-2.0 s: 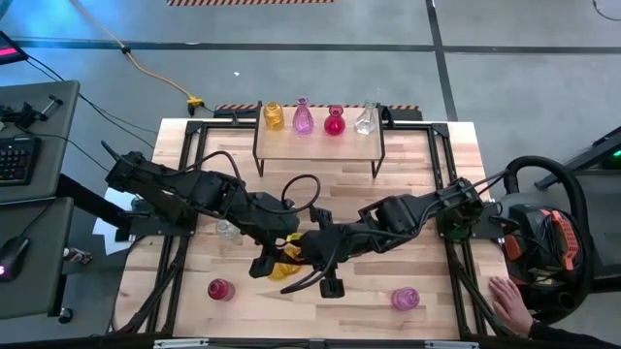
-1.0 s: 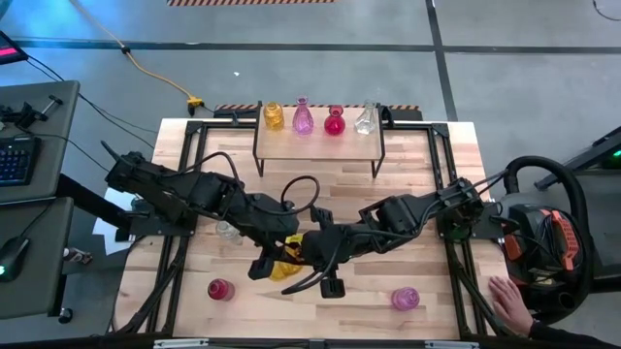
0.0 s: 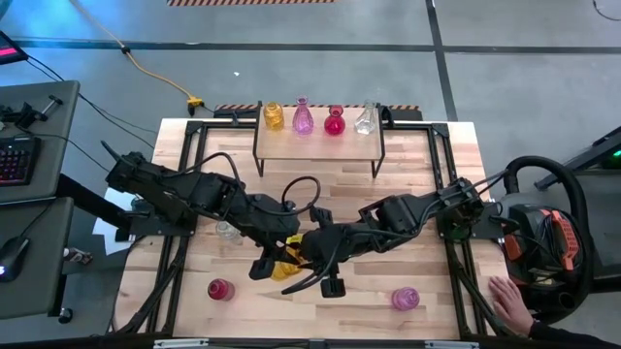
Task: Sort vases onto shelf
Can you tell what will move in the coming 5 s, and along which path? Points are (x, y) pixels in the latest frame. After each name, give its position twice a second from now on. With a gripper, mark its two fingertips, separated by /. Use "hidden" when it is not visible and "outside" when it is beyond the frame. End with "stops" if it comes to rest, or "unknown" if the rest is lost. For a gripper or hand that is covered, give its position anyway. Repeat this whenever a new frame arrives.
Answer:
yellow glass vase: (287, 268) (289, 266) (289, 266) (289, 264) (283, 224) (272, 192) (271, 170) (274, 149) (273, 143) stops
robot's left gripper: (303, 254)/(301, 262) (304, 253)/(302, 262) (304, 253)/(302, 262) (303, 252)/(301, 261) (296, 216)/(295, 224) (278, 171)/(280, 180) (274, 153)/(277, 160) (272, 133)/(276, 138) (270, 128)/(275, 133) stops
robot's right gripper: (296, 261)/(295, 251) (300, 257)/(299, 247) (300, 258)/(299, 248) (302, 251)/(302, 240) (313, 228)/(313, 217) (323, 182)/(326, 171) (322, 165)/(325, 154) (325, 155)/(328, 145) (324, 151)/(327, 141) stops

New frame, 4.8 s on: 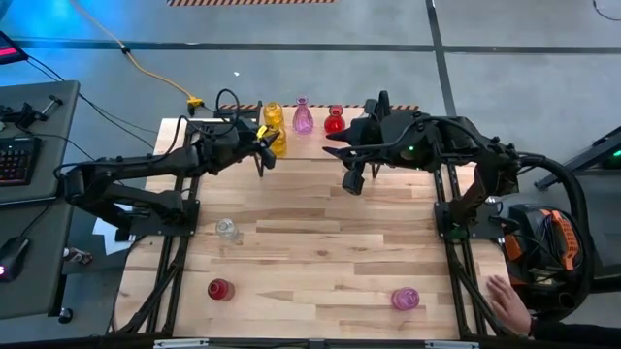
robot's left gripper: (274, 127)/(279, 132) (270, 124)/(275, 128) (268, 124)/(275, 129) (269, 123)/(277, 129) (266, 121)/(274, 127) (268, 122)/(275, 127) (267, 118)/(275, 123) (252, 109)/(259, 115) (241, 123)/(241, 130) (232, 137)/(228, 146) (236, 145)/(232, 155)
robot's right gripper: (323, 148)/(326, 138) (324, 151)/(327, 141) (324, 151)/(327, 141) (324, 151)/(327, 141) (324, 151)/(327, 141) (323, 153)/(326, 143) (323, 153)/(326, 143) (326, 166)/(327, 156) (346, 210)/(348, 203) (362, 250)/(367, 244) (385, 285)/(392, 280)

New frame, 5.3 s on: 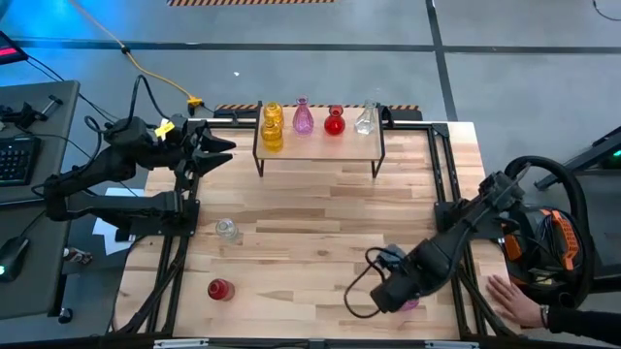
pink glass vase: (406, 299) hidden hidden hidden hidden hidden hidden (380, 285) (352, 243) (330, 193) (319, 161)
robot's left gripper: (236, 146)/(233, 156) (236, 145)/(233, 156) (236, 145)/(233, 155) (236, 145)/(233, 155) (236, 145)/(233, 155) (236, 145)/(233, 155) (236, 145)/(233, 155) (243, 146)/(240, 157) (249, 148)/(247, 158) (250, 150)/(248, 159) (254, 148)/(255, 157)
robot's right gripper: (395, 294)/(402, 289) (406, 304)/(413, 300) (406, 302)/(413, 299) (406, 302)/(413, 298) (405, 302)/(412, 298) (408, 299)/(412, 297) (410, 297)/(410, 297) (396, 281)/(396, 281) (364, 239)/(364, 239) (345, 184)/(345, 184) (330, 148)/(330, 148)

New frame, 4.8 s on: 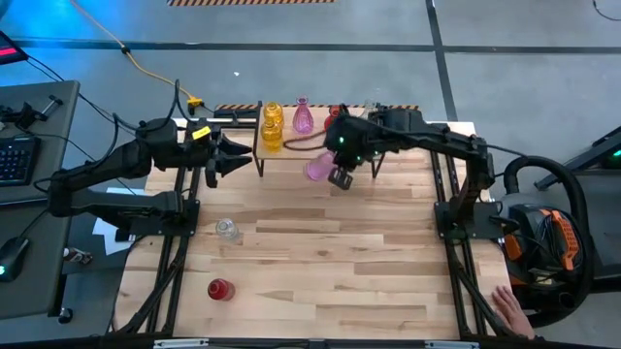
pink glass vase: (320, 167) (317, 152) (316, 146) (316, 144) (316, 143) (313, 141) (310, 140) (312, 140) stops
robot's left gripper: (253, 150)/(253, 159) (261, 150)/(263, 159) (265, 146)/(268, 154) stops
robot's right gripper: (334, 161)/(334, 161) (329, 145)/(329, 145) (325, 138)/(325, 138) (329, 135)/(329, 135) (328, 136)/(328, 136) (326, 135)/(326, 134) (322, 135)/(322, 133) (320, 134)/(320, 131) (315, 132)/(315, 129) (311, 127)/(311, 124) (324, 133)/(324, 130)

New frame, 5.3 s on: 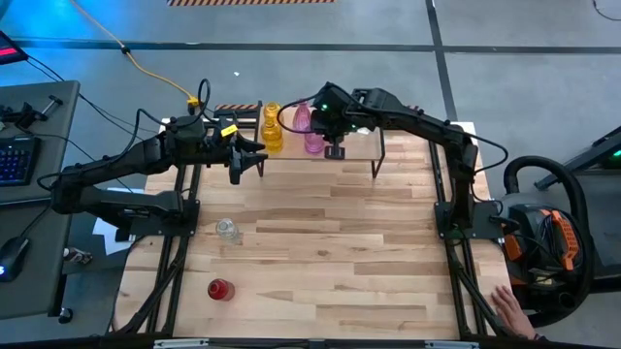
robot's left gripper: (265, 147)/(268, 156) (265, 147)/(268, 156) (265, 147)/(268, 156) (263, 159)/(265, 167) (248, 208)/(248, 214) (228, 236)/(229, 242) (208, 257)/(208, 264) (201, 290)/(198, 300) (202, 303)/(200, 314) (207, 300)/(204, 312) (205, 283)/(203, 296)
robot's right gripper: (322, 134)/(322, 131) (314, 133)/(315, 130) (315, 133)/(316, 130) (320, 138)/(321, 135) (331, 151)/(332, 148) (334, 169)/(334, 166) (330, 183)/(331, 180) (322, 196)/(323, 194) (312, 200)/(314, 197) stops

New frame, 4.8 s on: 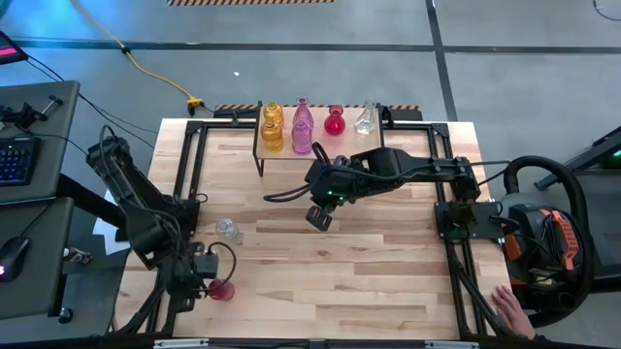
red glass vase: (221, 290) (221, 290) (221, 290) (220, 289) (220, 289) (222, 287) (231, 277) (248, 258) (271, 232) (282, 218) (285, 212)
robot's left gripper: (201, 286)/(199, 298) (211, 284)/(208, 297) (211, 288)/(209, 302) (213, 287)/(211, 300) (215, 285)/(215, 294) (215, 288)/(215, 289) (220, 278)/(220, 279) (240, 262)/(240, 263) (261, 233)/(261, 234) (277, 213)/(277, 214) (284, 204)/(284, 205)
robot's right gripper: (312, 199)/(313, 196) (312, 197)/(313, 194) (312, 197)/(314, 194) (312, 198)/(314, 195) (313, 204)/(314, 201) (313, 204)/(314, 201) (313, 205)/(314, 202) (312, 216)/(314, 208) (299, 225)/(299, 215) (297, 217)/(296, 207) (297, 208)/(295, 198)

